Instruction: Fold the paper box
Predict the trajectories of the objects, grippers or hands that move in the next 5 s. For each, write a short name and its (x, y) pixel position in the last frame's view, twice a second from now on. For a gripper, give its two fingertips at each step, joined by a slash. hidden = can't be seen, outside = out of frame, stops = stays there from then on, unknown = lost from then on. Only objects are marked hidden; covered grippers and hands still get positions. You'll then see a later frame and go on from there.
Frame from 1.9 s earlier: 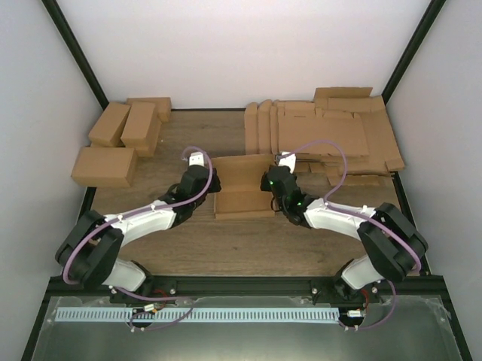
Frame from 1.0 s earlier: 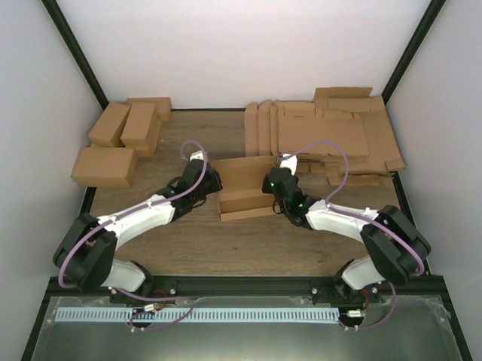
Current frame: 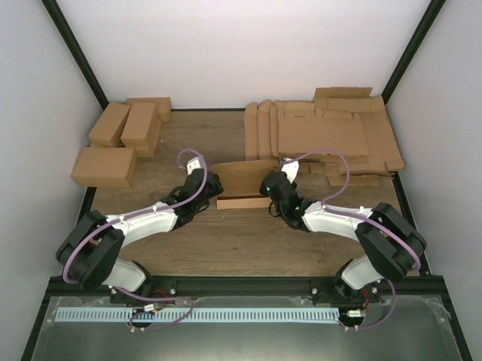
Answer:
brown cardboard box: (243, 188) (241, 195) (241, 202) (243, 214) (245, 226) (246, 235) (246, 236) (247, 236) (251, 233) stops
robot's left gripper: (218, 177)/(218, 177) (211, 181)/(235, 176) (191, 162)/(219, 164) (227, 183)/(242, 194) (237, 200)/(238, 201) (248, 216)/(250, 217) (253, 226)/(268, 237) (259, 228)/(276, 236) (248, 217)/(273, 223) (233, 246)/(252, 237) (241, 251)/(253, 240)
robot's right gripper: (271, 173)/(271, 174) (268, 181)/(269, 181) (265, 186)/(265, 186) (259, 189)/(260, 189) (257, 192)/(259, 191) (263, 203)/(272, 199) (277, 217)/(292, 217) (283, 216)/(298, 220) (283, 191)/(296, 192) (267, 198)/(278, 197) (267, 205)/(275, 204)

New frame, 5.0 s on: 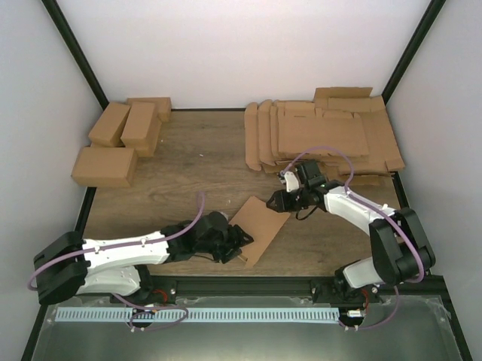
brown cardboard box: (252, 232) (254, 236) (255, 238) (253, 234) (250, 227) (248, 221) (246, 219) (245, 221) (245, 221) (243, 220) (238, 215)
robot's left gripper: (242, 251)/(253, 240) (242, 252)/(253, 241) (229, 260)/(244, 245) (238, 261)/(245, 254) (237, 256)/(241, 253) (218, 230)/(231, 221) (206, 226)/(220, 219) (214, 232)/(223, 228) (213, 230)/(221, 227) (216, 230)/(222, 228) (207, 228)/(222, 223)
robot's right gripper: (267, 205)/(275, 205) (265, 213)/(272, 212) (265, 213)/(272, 212) (264, 213)/(270, 213) (266, 212)/(270, 212) (267, 208)/(274, 208) (269, 214)/(280, 215) (273, 221)/(277, 222) (274, 219)/(283, 220) (273, 222)/(277, 223) (257, 200)/(262, 200)

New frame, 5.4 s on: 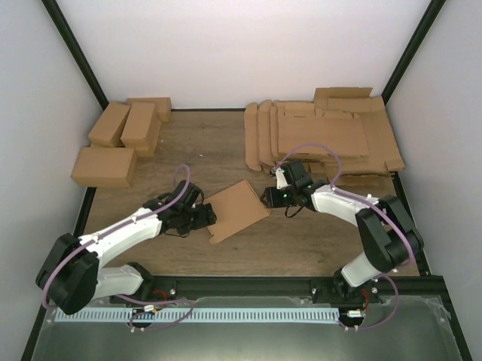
brown cardboard box: (234, 211) (237, 209) (241, 207) (245, 208) (251, 215) (252, 211) (252, 208) (252, 208) (252, 208) (252, 207) (252, 203)
robot's left gripper: (196, 224)/(216, 218) (210, 231)/(224, 225) (211, 224)/(225, 219) (215, 217)/(231, 209) (219, 214)/(233, 198) (220, 207)/(232, 190) (209, 199)/(225, 181) (200, 187)/(211, 184) (209, 193)/(218, 194) (213, 196)/(219, 198) (218, 195)/(221, 196)
robot's right gripper: (261, 199)/(270, 198) (254, 207)/(264, 206) (260, 204)/(269, 202) (269, 206)/(279, 206) (276, 204)/(285, 211) (277, 198)/(286, 207) (279, 191)/(294, 203) (280, 185)/(295, 186) (279, 191)/(290, 189) (279, 193)/(287, 192) (279, 195)/(286, 194)

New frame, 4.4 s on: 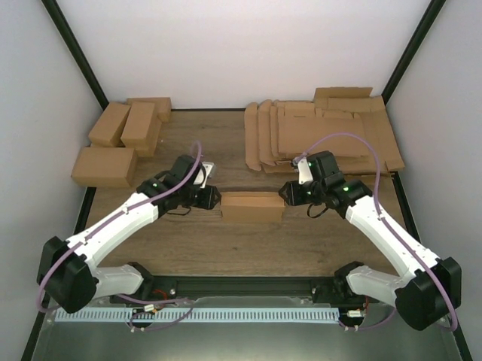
brown cardboard box: (252, 208) (252, 204) (253, 201) (252, 198) (251, 196) (250, 196) (250, 196) (249, 196) (248, 194) (248, 187) (248, 177)
robot's left gripper: (212, 196)/(220, 197) (217, 196)/(221, 196) (219, 197)/(220, 197) (219, 197)/(219, 197) (218, 198)/(218, 198) (217, 197)/(217, 197) (215, 197)/(216, 197) (215, 196)/(215, 197) (214, 196)/(214, 196) (219, 187)/(220, 187) (193, 171)/(214, 174)
robot's right gripper: (280, 193)/(288, 191) (279, 194)/(285, 193) (284, 198)/(290, 197) (281, 195)/(294, 193) (271, 179)/(281, 174) (269, 169)/(280, 162) (272, 172)/(283, 164) (272, 175)/(281, 169) (274, 171)/(275, 171) (275, 180)/(275, 180) (270, 183)/(271, 183)

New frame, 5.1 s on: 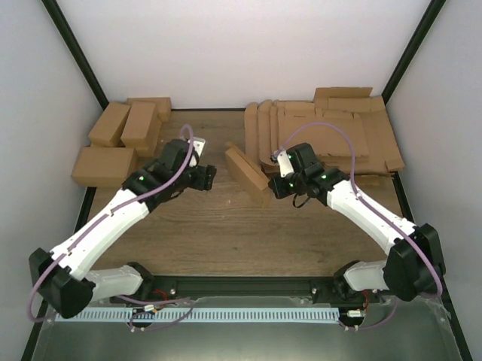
brown cardboard box: (248, 174) (248, 176) (248, 176) (248, 176) (248, 176) (248, 176) (246, 177) (247, 189) (254, 192) (260, 190) (258, 188)
robot's left gripper: (193, 164)/(215, 171) (210, 138)/(227, 152) (216, 142)/(222, 155) (221, 139)/(224, 151) (227, 143)/(229, 151) (230, 146)/(230, 146) (232, 145)/(232, 146) (227, 162)/(228, 162) (224, 179)/(224, 179) stops
robot's right gripper: (269, 185)/(270, 184) (269, 186)/(270, 186) (268, 187)/(269, 186) (267, 187)/(269, 187) (267, 188)/(268, 187) (268, 188)/(269, 188) (272, 188)/(273, 187) (278, 189)/(279, 189) (279, 181)/(281, 182) (280, 176)/(289, 176) (285, 179)/(296, 178)

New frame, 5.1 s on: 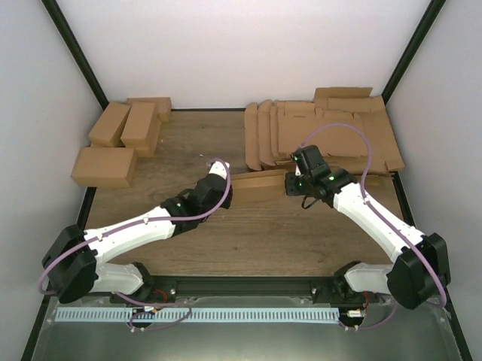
robot's left gripper: (226, 180)/(226, 180) (225, 181)/(225, 181) (225, 181)/(225, 181) (225, 181)/(225, 182) (225, 181)/(225, 182) (225, 182)/(225, 182) (226, 182)/(226, 183) (226, 183)/(227, 183) (216, 181)/(237, 184) (214, 173)/(223, 174) (218, 186)/(230, 188)
robot's right gripper: (287, 182)/(296, 181) (288, 179)/(292, 179) (287, 178)/(290, 178) (286, 177)/(291, 176) (286, 173)/(292, 172) (286, 172)/(287, 172) stops

